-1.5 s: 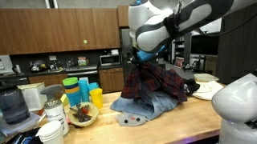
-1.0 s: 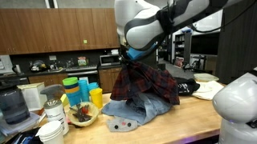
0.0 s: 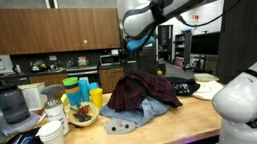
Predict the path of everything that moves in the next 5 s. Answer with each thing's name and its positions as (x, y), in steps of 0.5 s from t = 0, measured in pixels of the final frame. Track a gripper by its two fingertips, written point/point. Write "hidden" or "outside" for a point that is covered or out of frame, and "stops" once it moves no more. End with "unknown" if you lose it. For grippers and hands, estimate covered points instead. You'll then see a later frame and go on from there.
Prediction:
gripper: (137, 59)/(126, 64) (154, 64)/(142, 66) (167, 76)/(154, 76) (167, 82)/(155, 79) (168, 84)/(157, 79) (171, 81)/(162, 78) (171, 79)/(164, 77) (168, 81)/(163, 79) (167, 84)/(163, 82) (165, 84)/(163, 83) (165, 76)/(165, 75)

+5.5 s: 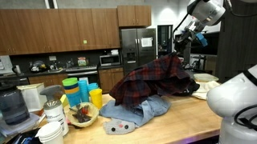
red plaid shirt: (152, 81) (157, 78) (165, 77) (169, 78) (171, 80) (174, 83) (176, 89) stops
gripper: (173, 56)/(172, 56) (178, 49)/(178, 49) (187, 48)/(187, 48) (189, 48)/(189, 48) (191, 46)/(191, 46) (193, 47)/(192, 47) (194, 49)/(186, 48) (187, 53)/(176, 54) (177, 57)/(167, 60) (165, 60)/(156, 67) (156, 61)/(148, 70)

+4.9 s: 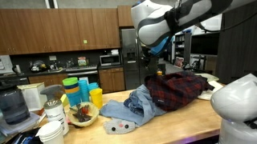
gripper: (157, 61)/(149, 70) (151, 62)/(144, 72) (154, 65)/(147, 75) (163, 68)/(155, 77) (162, 72)/(151, 81) (159, 72)/(148, 81) (160, 75)/(149, 84) (158, 75)/(147, 83) (160, 74)/(150, 82) (161, 74)/(151, 82) (163, 73)/(153, 80)

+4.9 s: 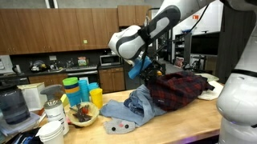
red plaid shirt: (176, 90) (176, 90) (176, 89) (174, 86) (171, 83) (168, 83) (166, 84) (166, 85) (166, 87) stops
gripper: (163, 73)/(153, 81) (162, 77)/(158, 80) (162, 76)/(161, 76) (161, 60)/(161, 60) (155, 47)/(155, 47) (144, 52)/(144, 52) (131, 58)/(131, 58) (127, 60)/(127, 60) (124, 59)/(124, 63) (127, 55)/(125, 66) (141, 66)/(136, 76)

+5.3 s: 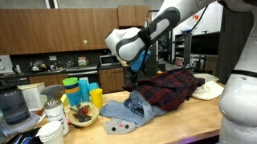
gripper: (146, 75)/(139, 85) (145, 84)/(136, 93) (138, 85)/(130, 93) (132, 80)/(126, 88) (128, 80)/(122, 88) (130, 82)/(123, 90) (134, 80)/(127, 88) (142, 80)/(134, 87) (143, 80)/(135, 87) (139, 82)/(132, 91) (133, 81)/(127, 90)

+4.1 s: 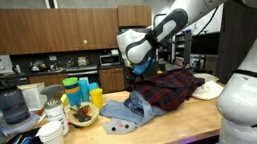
gripper: (142, 80)/(134, 88) (138, 82)/(131, 91) (132, 80)/(126, 90) (132, 78)/(126, 88) (136, 77)/(129, 86) (137, 78)/(130, 87) (138, 77)/(131, 86) (139, 78)/(131, 87) (139, 81)/(132, 91) (136, 81)/(129, 91) (137, 75)/(132, 85)

